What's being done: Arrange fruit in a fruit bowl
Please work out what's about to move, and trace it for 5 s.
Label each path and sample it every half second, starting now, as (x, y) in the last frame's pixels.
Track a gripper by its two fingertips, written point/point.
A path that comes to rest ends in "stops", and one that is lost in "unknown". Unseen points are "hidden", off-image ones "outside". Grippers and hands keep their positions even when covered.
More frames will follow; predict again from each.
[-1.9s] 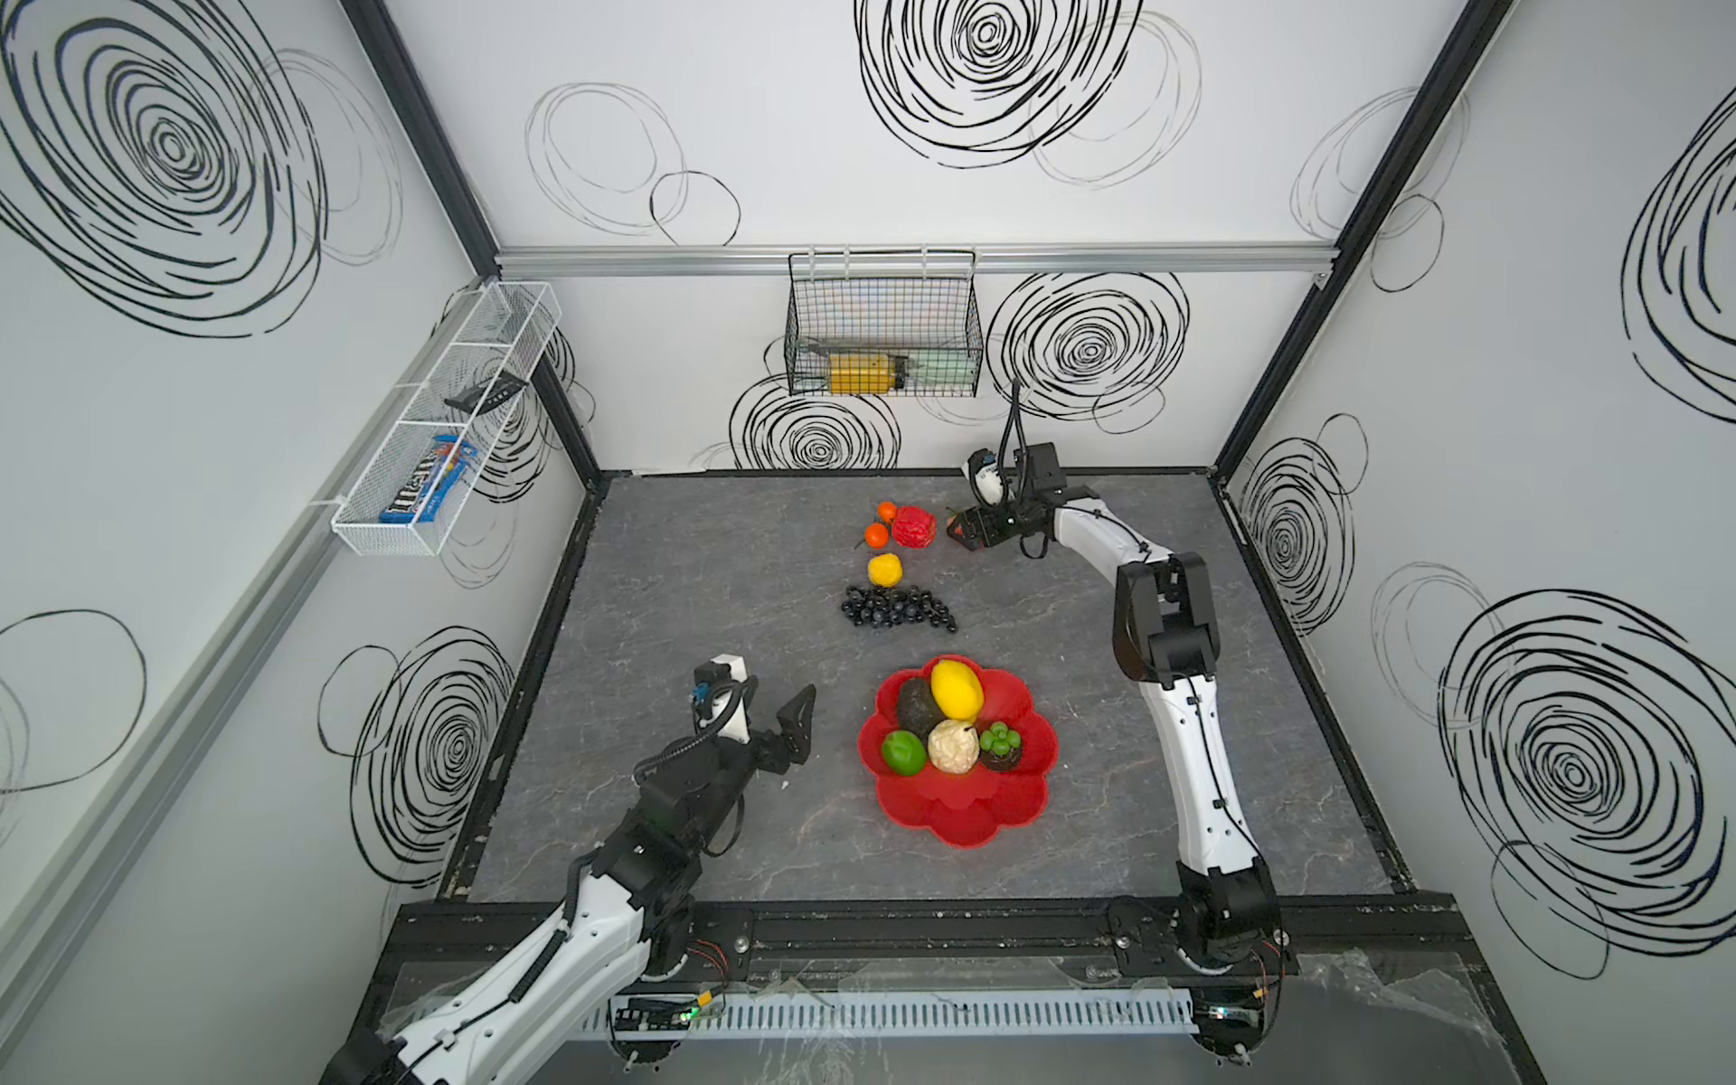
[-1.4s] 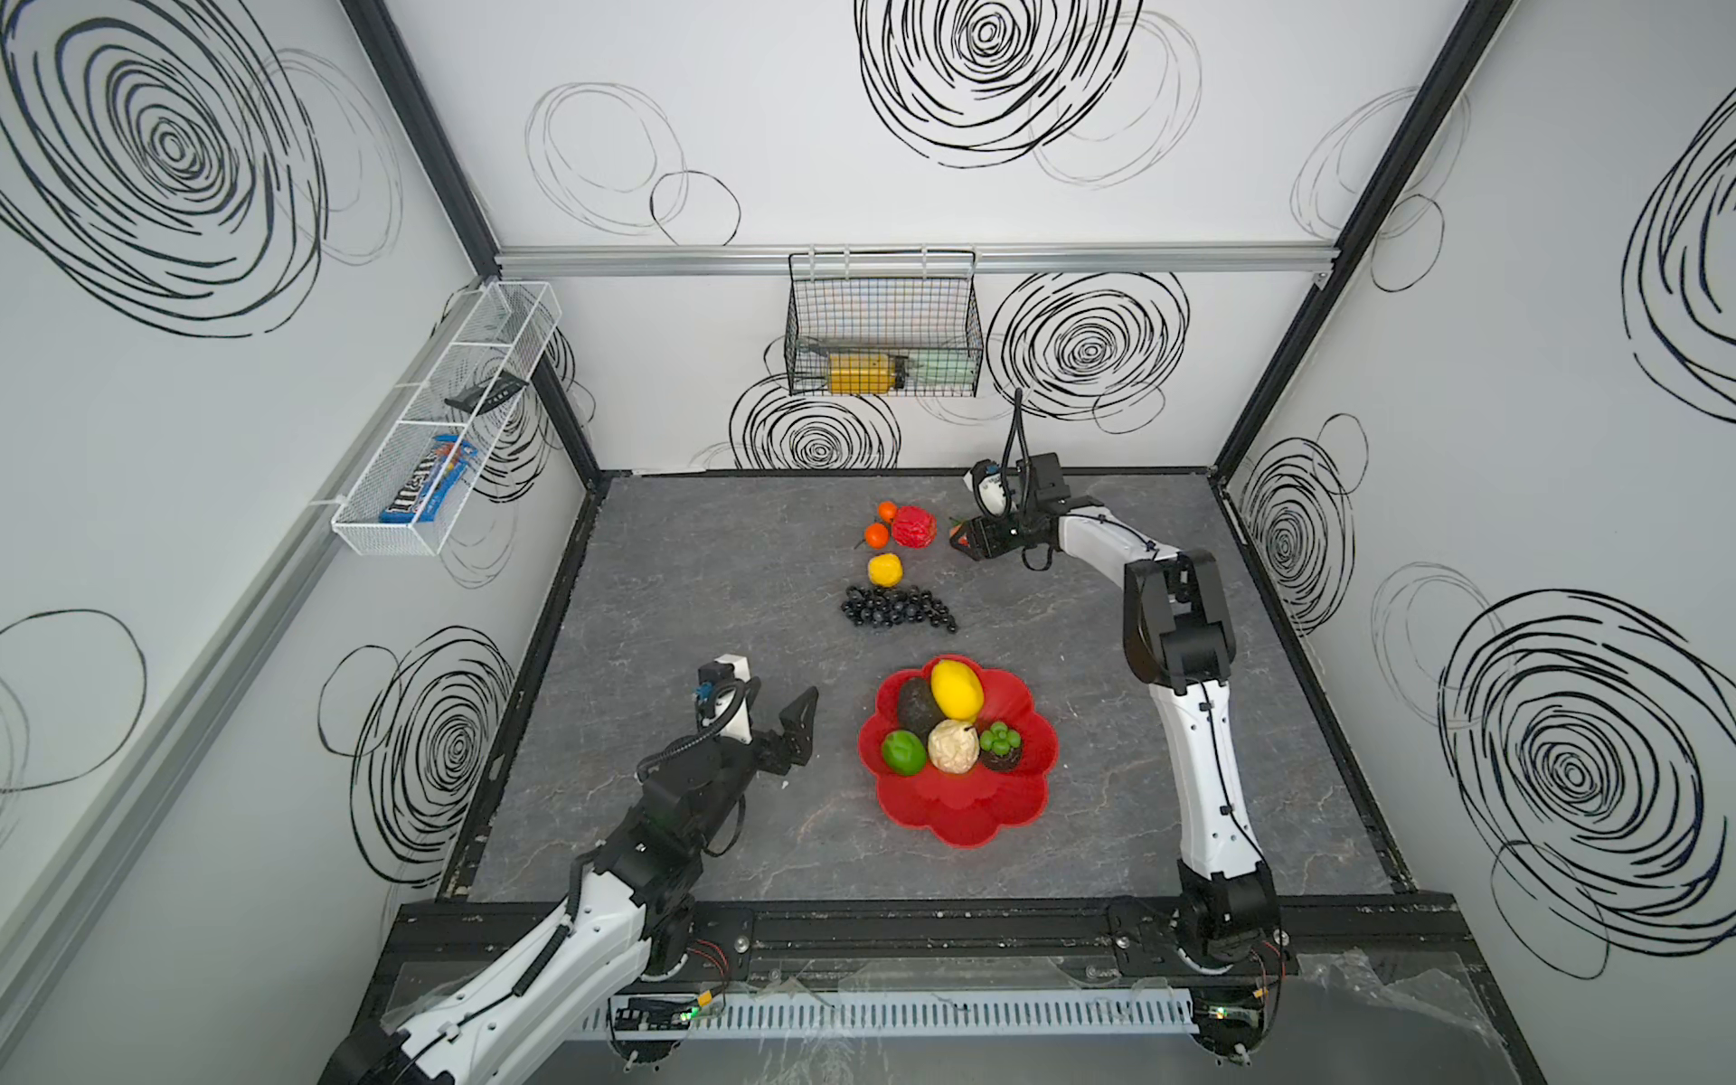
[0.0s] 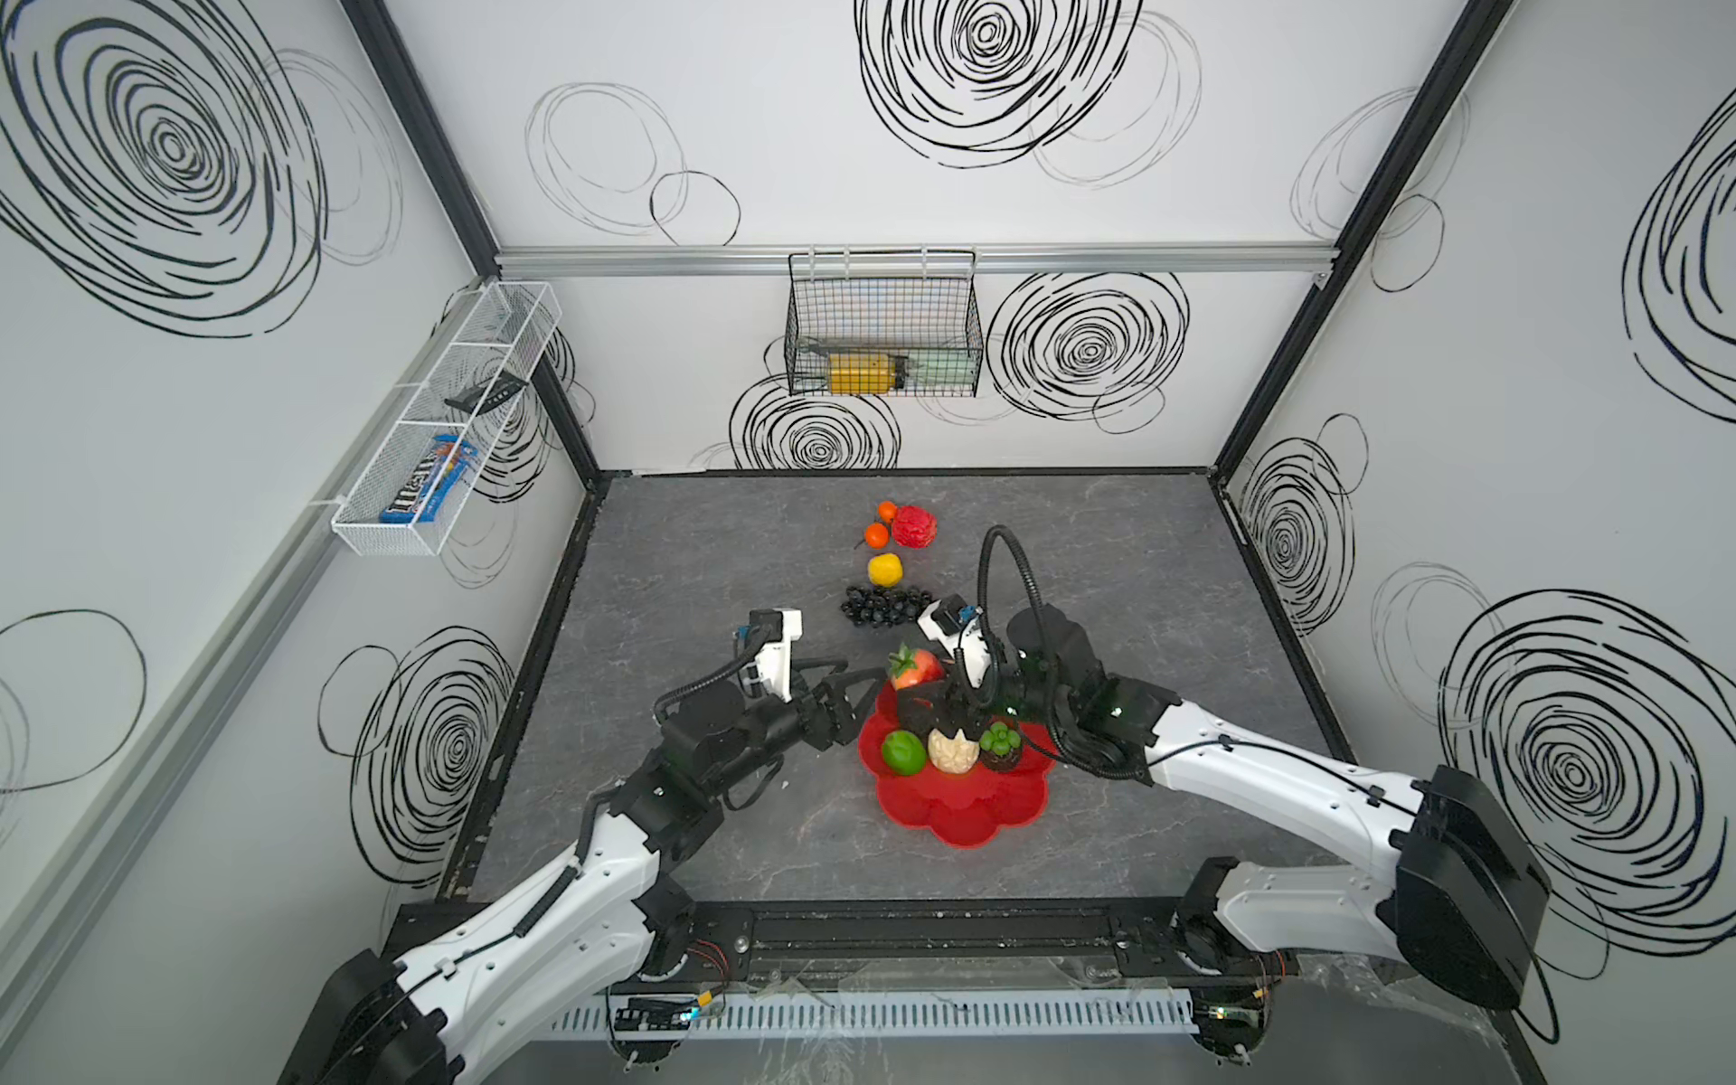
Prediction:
red strawberry with green top: (914, 667) (913, 696) (909, 704) (909, 706) (912, 711) (922, 732) (930, 757) hidden hidden hidden hidden
left gripper: (882, 678)/(844, 662) (910, 697)/(880, 675) (922, 709)/(903, 685) (925, 713)/(913, 693) (928, 716)/(917, 697) (935, 738)/(925, 715) (943, 777)/(929, 749) (948, 795)/(923, 769) (944, 801)/(915, 777) (941, 803)/(908, 775) (939, 803)/(899, 766)
right gripper: (906, 692)/(928, 656) (906, 717)/(925, 682) (906, 725)/(922, 690) (906, 729)/(923, 691) (910, 738)/(936, 691) (935, 732)/(977, 680) (986, 689)/(1041, 650) (1019, 659)/(1079, 641) (1015, 664)/(1074, 648) stops

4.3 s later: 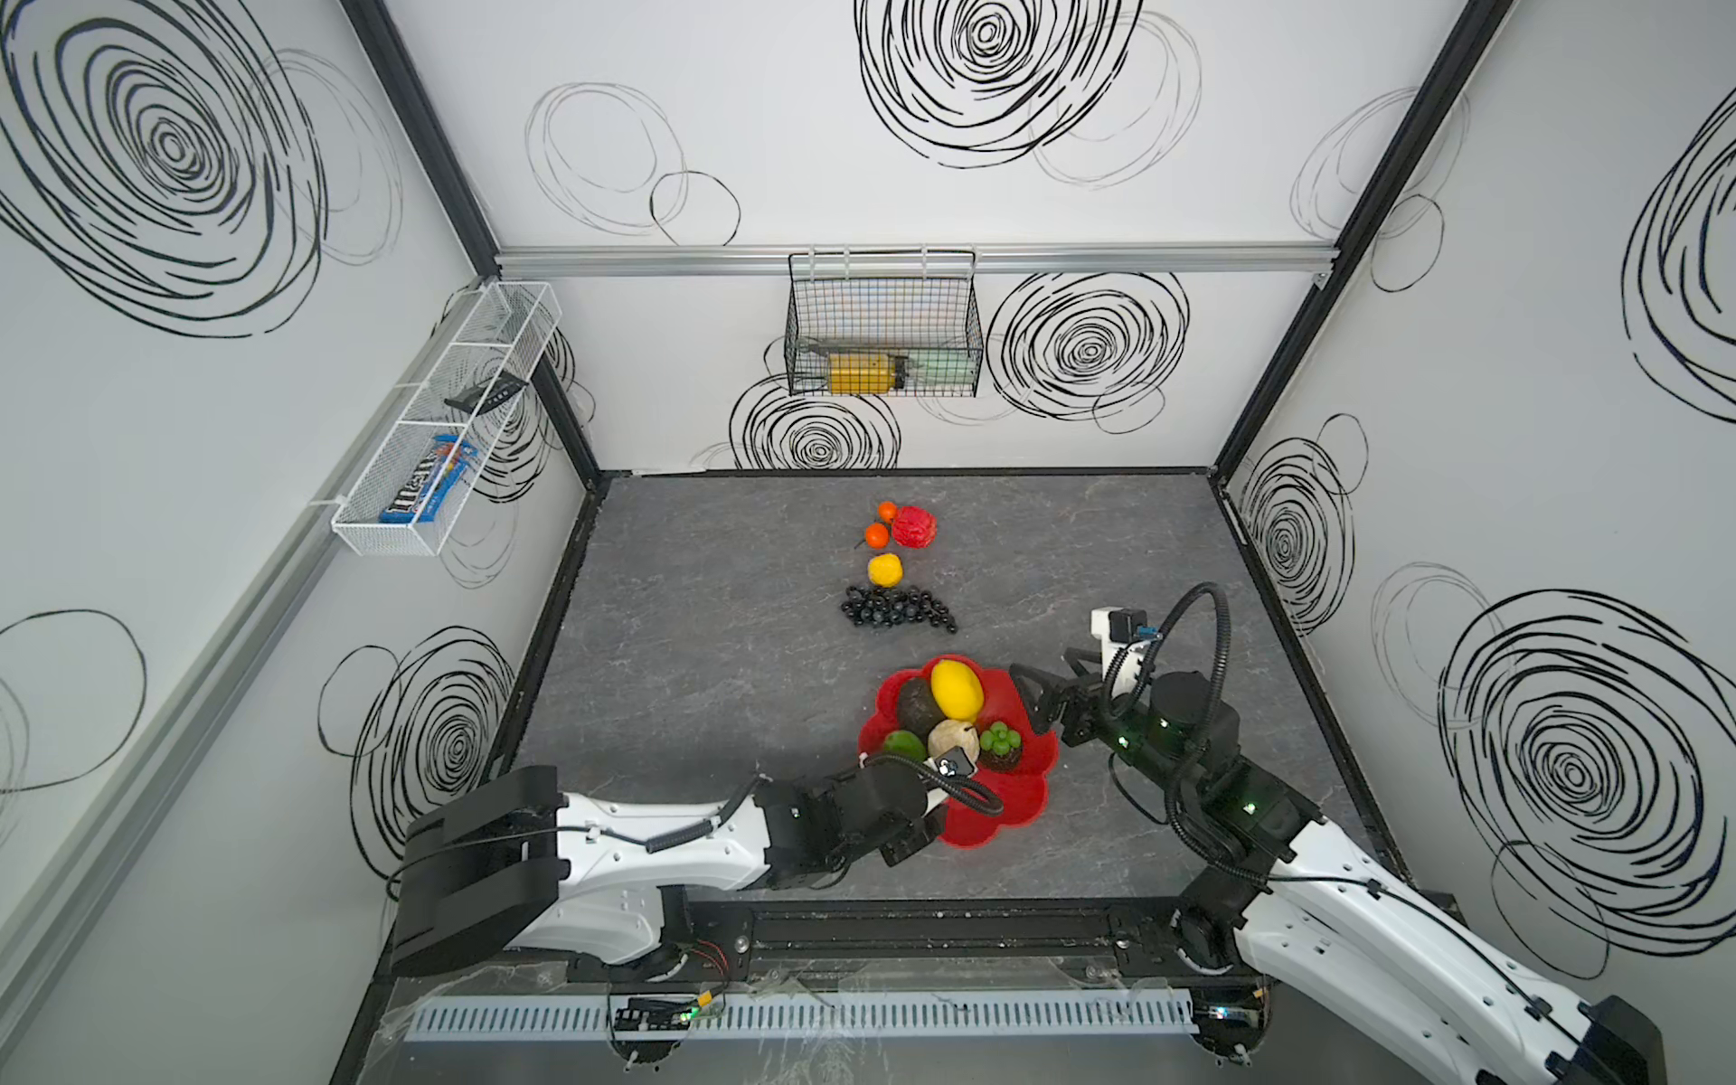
red apple: (914, 526) (914, 526) (914, 526) (914, 526) (914, 526) (914, 526) (914, 526) (914, 526) (909, 526) (911, 532) (952, 553)
left gripper: (941, 803)/(911, 778) (940, 803)/(903, 770) (939, 803)/(894, 761) (891, 671)/(845, 655) (901, 577)/(859, 569) (873, 602)/(828, 593) (838, 643)/(784, 640) stops
right gripper: (1012, 667)/(1069, 651) (1009, 666)/(1066, 651) (1007, 665)/(1064, 651) (1009, 654)/(1066, 642) (1013, 649)/(1070, 640) (1004, 596)/(1041, 585) (955, 541)/(983, 520) (919, 517)/(946, 495) (899, 526)/(919, 499) (903, 529)/(922, 505) (944, 548)/(966, 526)

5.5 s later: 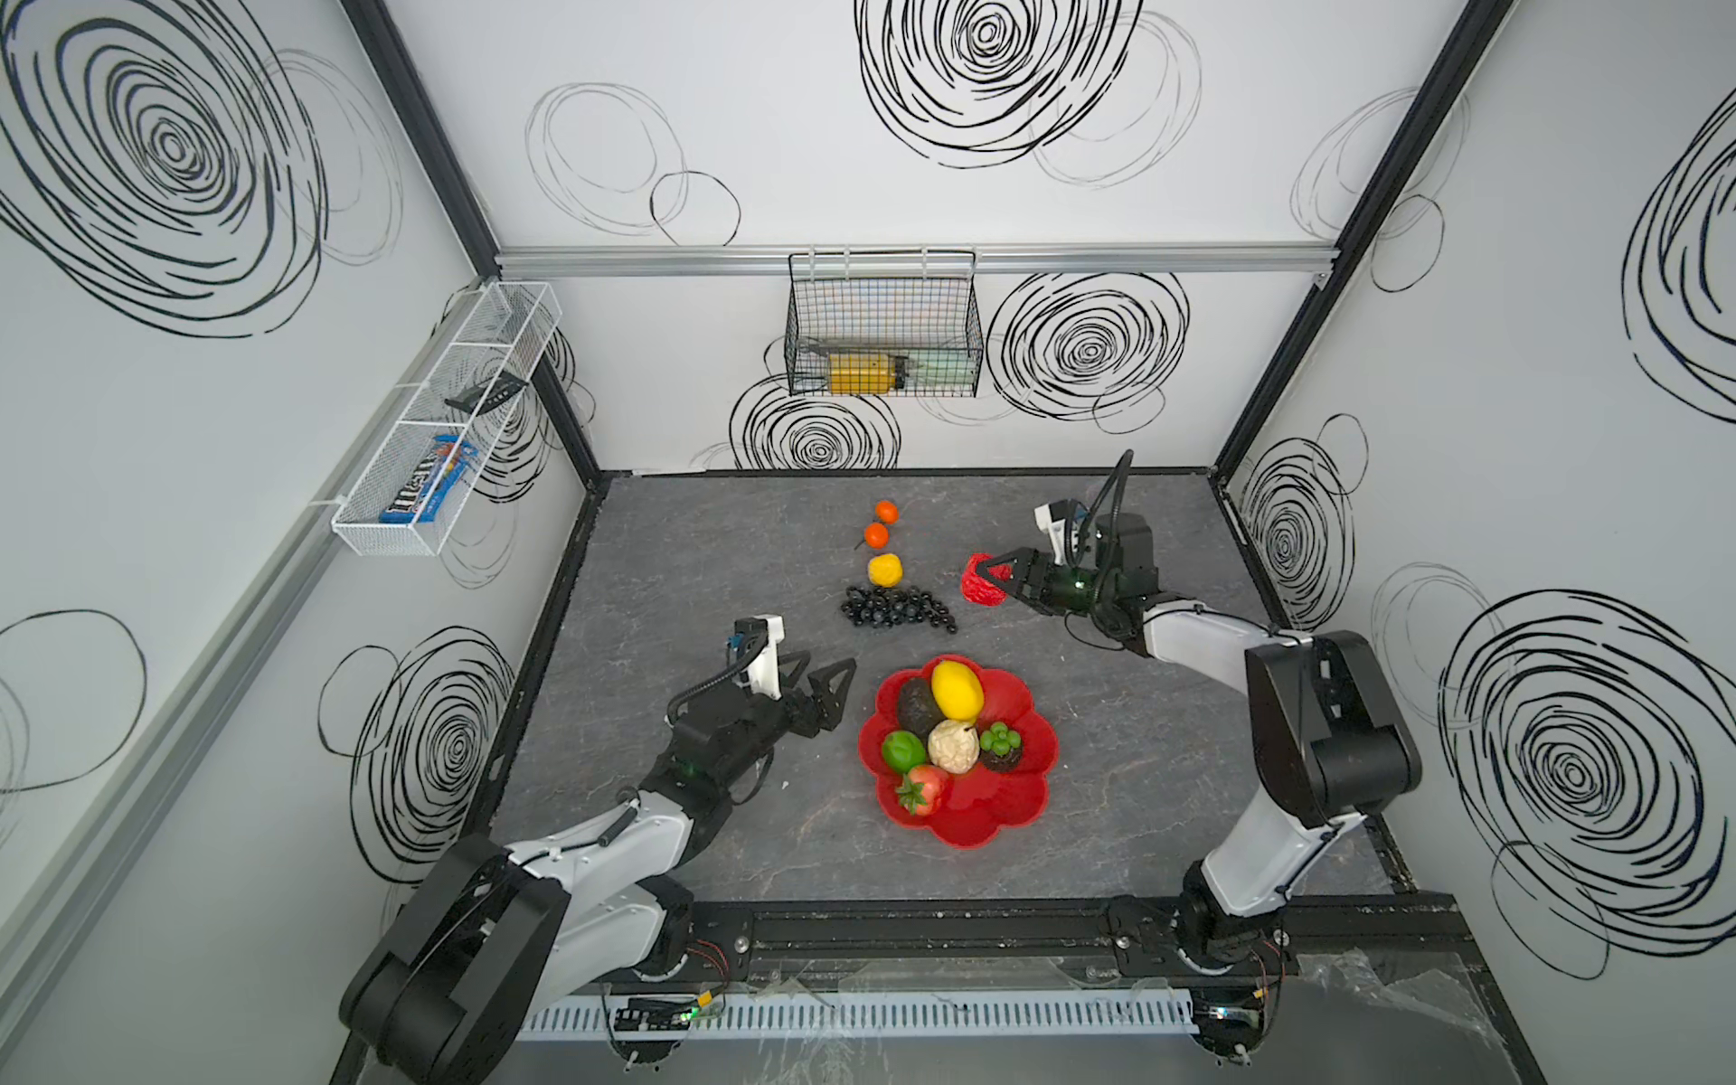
red apple: (985, 578) (962, 655) (943, 684) (935, 687) (933, 689) (934, 689) (935, 689) (948, 707) (979, 751) (1004, 787) hidden
left gripper: (854, 659)/(808, 654) (882, 677)/(849, 663) (898, 687)/(873, 674) (909, 695)/(891, 681) (911, 697)/(897, 681) (912, 696)/(899, 681) (913, 695)/(900, 681) (929, 716)/(922, 696) (966, 769)/(977, 732) (994, 809)/(1016, 762) (989, 813)/(993, 764)
right gripper: (976, 572)/(1004, 553) (958, 651)/(979, 630) (938, 685)/(960, 661) (930, 690)/(954, 665) (928, 691)/(952, 667) (928, 692)/(952, 666) (928, 692)/(952, 665) (953, 681)/(976, 669) (1015, 653)/(1037, 679) (1061, 634)/(1082, 688) (1059, 641)/(1082, 698)

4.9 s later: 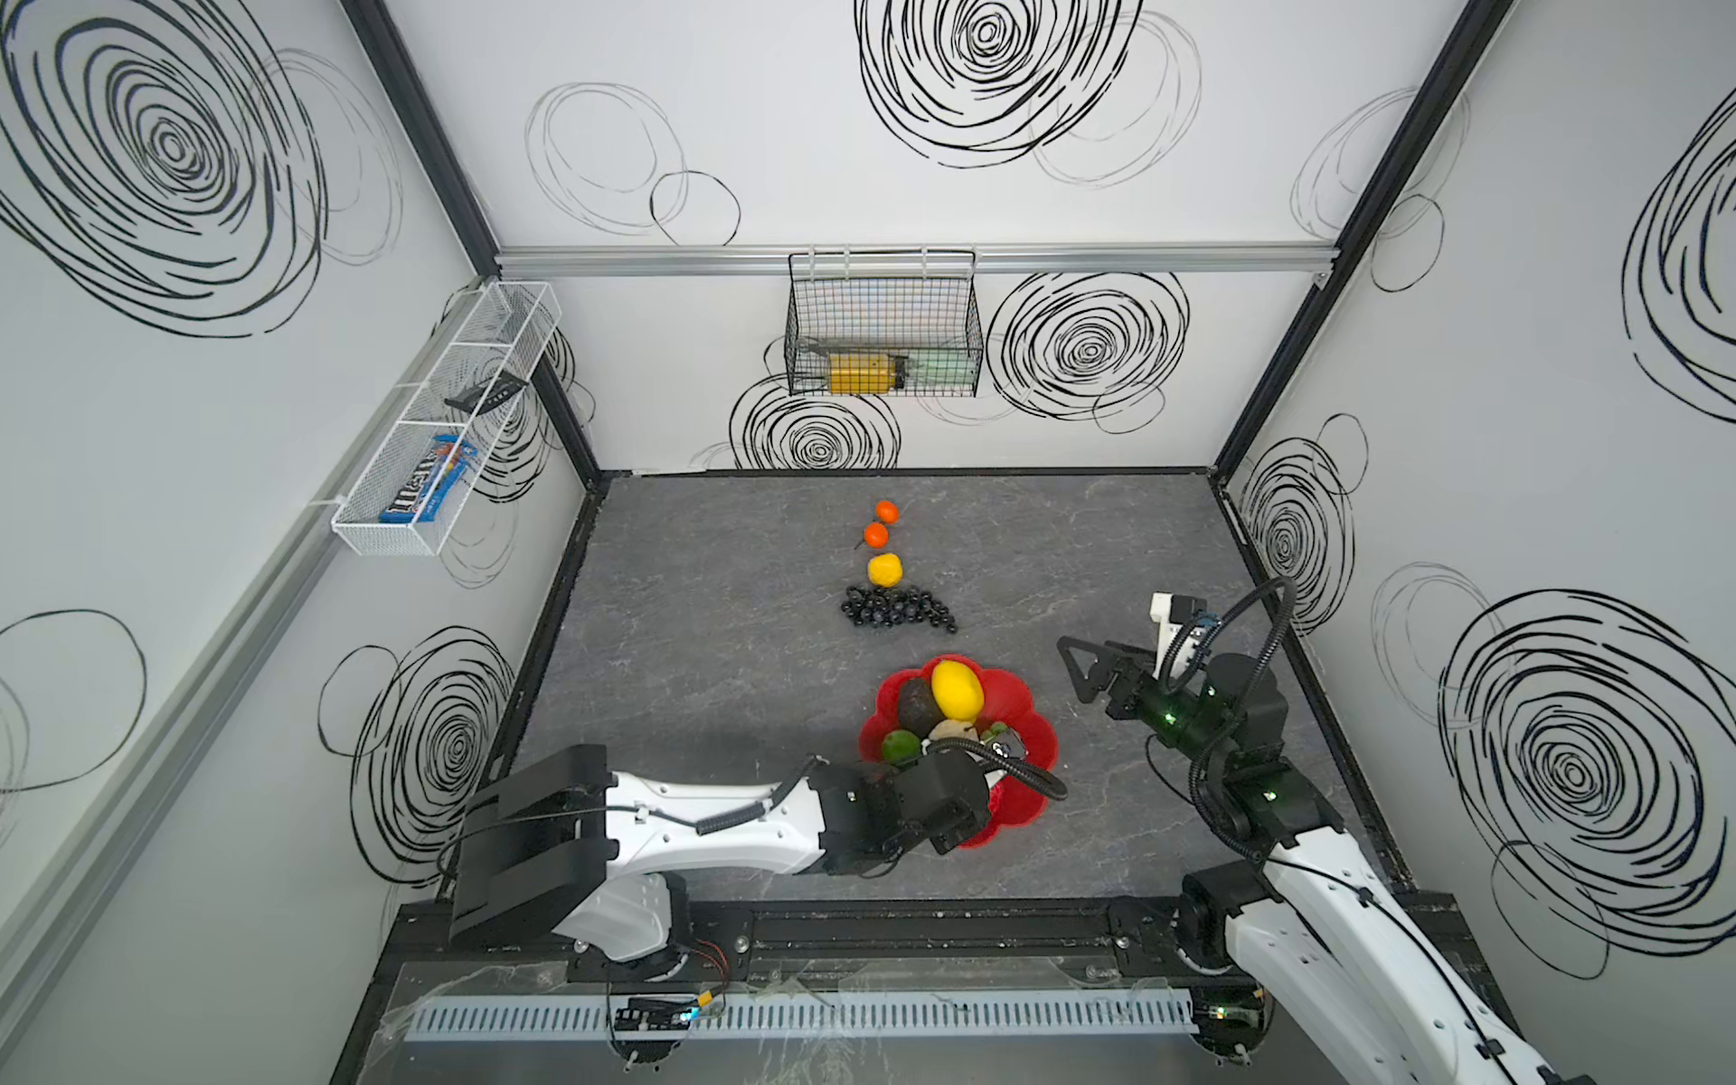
small yellow fruit: (884, 570) (884, 570) (884, 570) (884, 570) (884, 570) (884, 570) hidden hidden hidden hidden (948, 662)
left gripper: (990, 811)/(998, 762) (985, 819)/(971, 773) (987, 816)/(966, 768) (933, 664)/(905, 640) (894, 590)/(861, 578) (911, 565)/(868, 559) (908, 569)/(869, 562) (905, 573)/(870, 565) (901, 574)/(871, 566) (915, 596)/(891, 579) (963, 679)/(942, 645)
right gripper: (1061, 640)/(1082, 697) (1055, 646)/(1080, 700) (1055, 643)/(1080, 700) (1055, 643)/(1080, 700) (1055, 643)/(1080, 700) (1052, 646)/(1079, 703) (1051, 647)/(1078, 704) (1050, 648)/(1077, 705) (1049, 649)/(1076, 706) (1044, 652)/(1073, 708) (1014, 665)/(1053, 714)

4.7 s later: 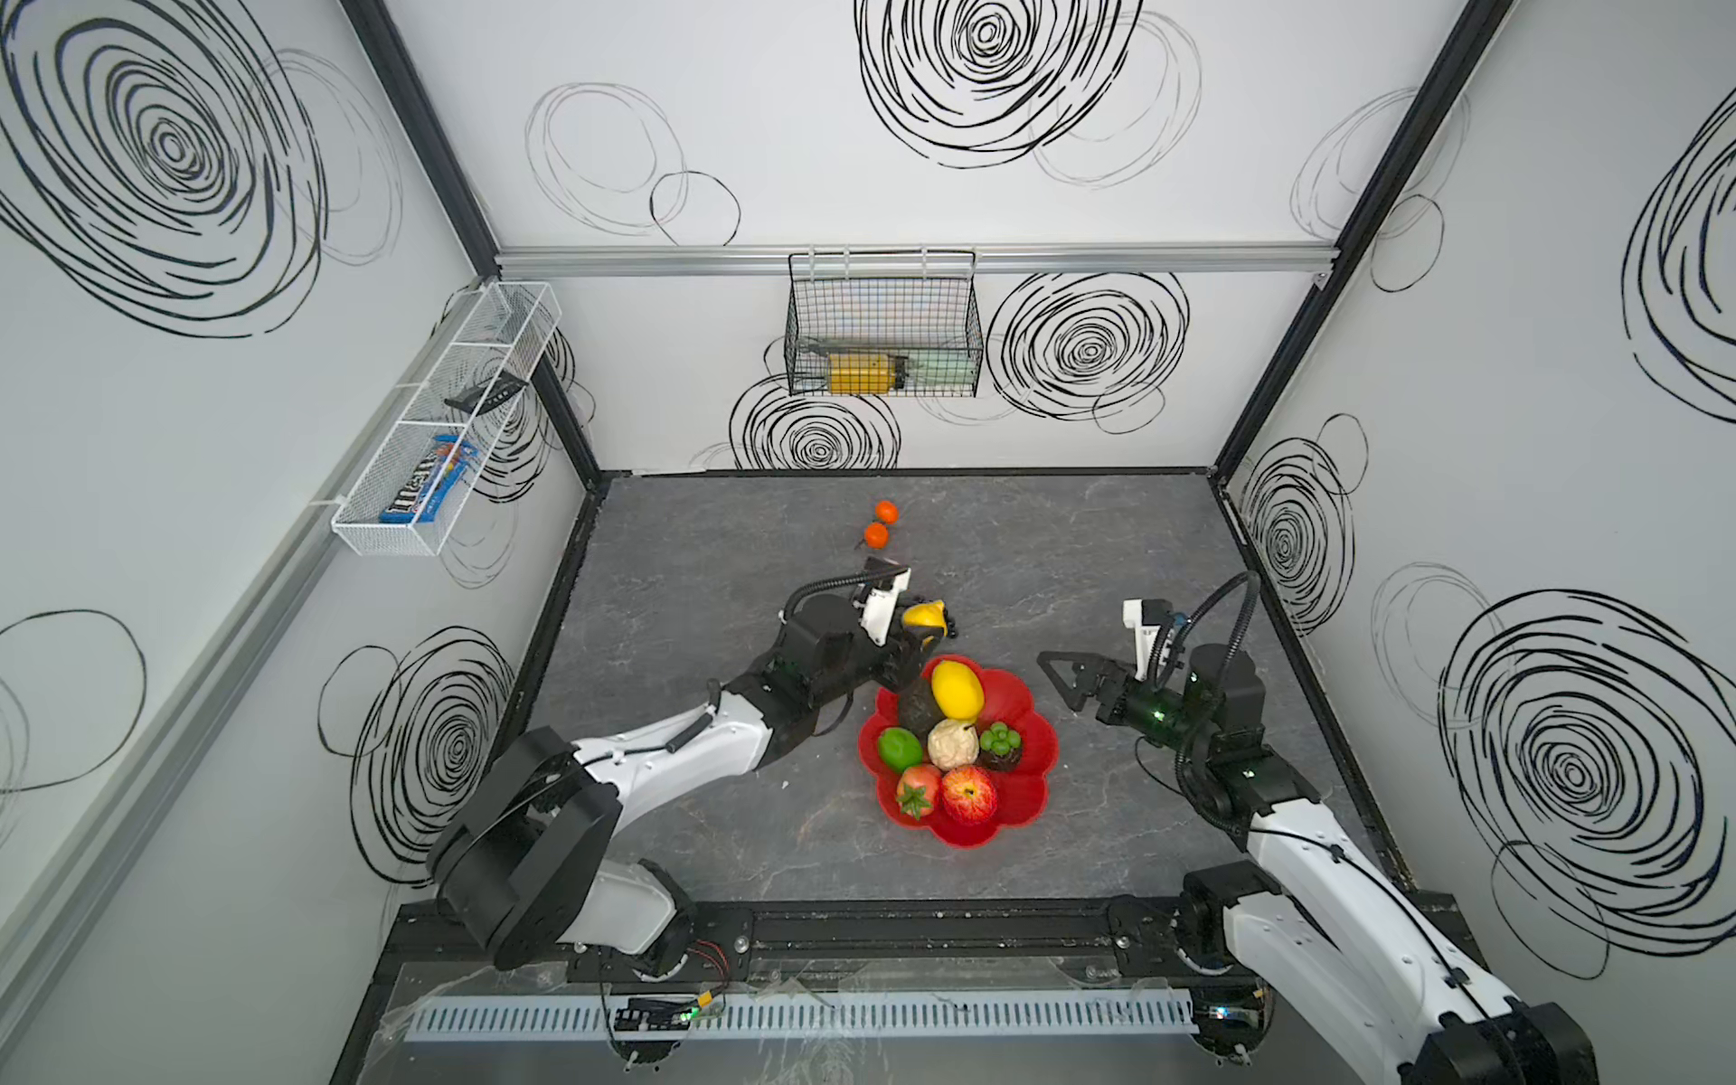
small yellow fruit: (925, 618) (963, 690) (965, 703) (971, 708) (970, 709) (971, 706) (984, 688) (1001, 681) (1001, 689) stops
left gripper: (941, 632)/(922, 602) (977, 711)/(956, 674) (976, 724)/(957, 688) (979, 727)/(960, 694) (979, 730)/(957, 694) (978, 735)/(946, 693) (955, 737)/(907, 690) (882, 727)/(827, 692) (878, 707)/(820, 683) (874, 687)/(813, 674) (872, 683)/(810, 672)
right gripper: (1039, 654)/(1071, 708) (998, 673)/(1040, 718) (968, 693)/(1009, 727) (960, 700)/(993, 727) (960, 701)/(989, 726) (960, 698)/(984, 720) (965, 677)/(993, 704) (985, 670)/(1006, 697) (986, 679)/(1008, 706) stops

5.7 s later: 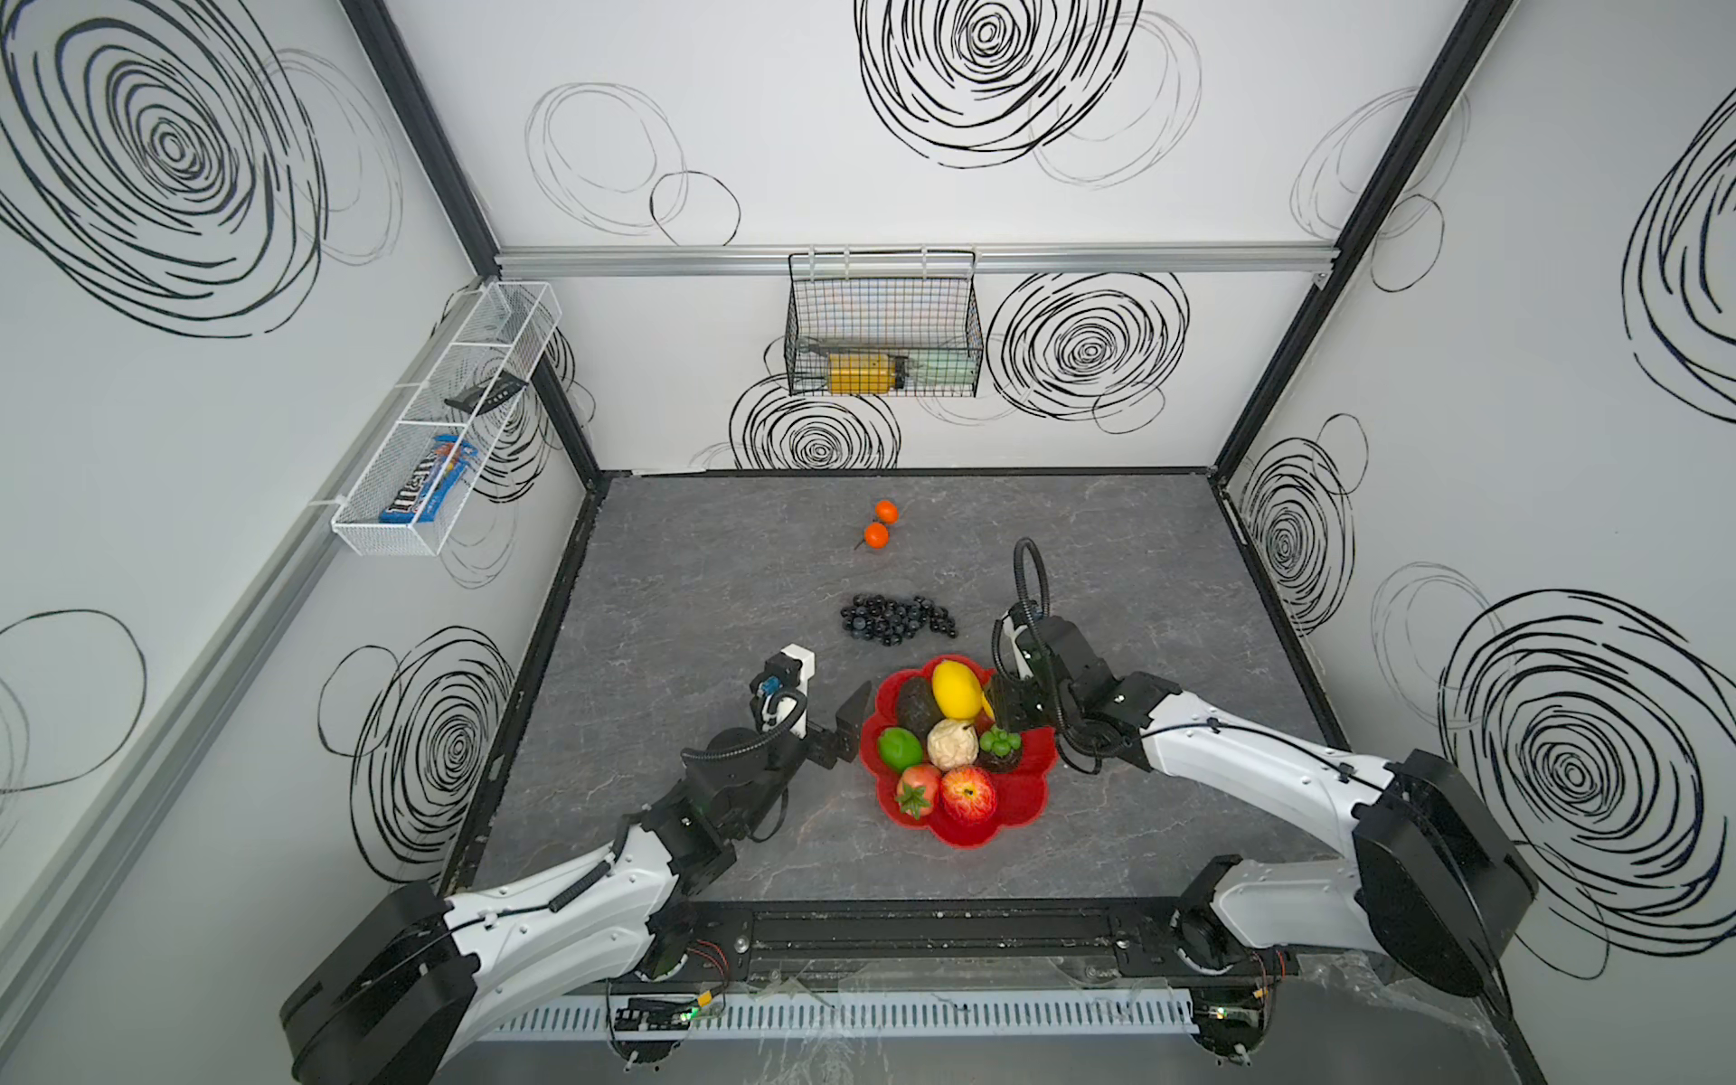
left gripper: (871, 681)/(808, 670) (871, 681)/(808, 670) (874, 658)/(816, 649) (882, 610)/(831, 603) (880, 557)/(839, 549) (881, 543)/(848, 531) (894, 540)/(865, 527) (892, 543)/(863, 530) (889, 546)/(861, 533) stops
right gripper: (987, 694)/(1009, 722) (987, 694)/(1012, 727) (995, 672)/(1015, 711) (1012, 654)/(1030, 704) (1025, 664)/(1048, 725) (1023, 678)/(1050, 741) (1022, 687)/(1049, 746) (1020, 689)/(1047, 747) (1018, 691)/(1045, 748) (1009, 692)/(1038, 747) (995, 692)/(1028, 743)

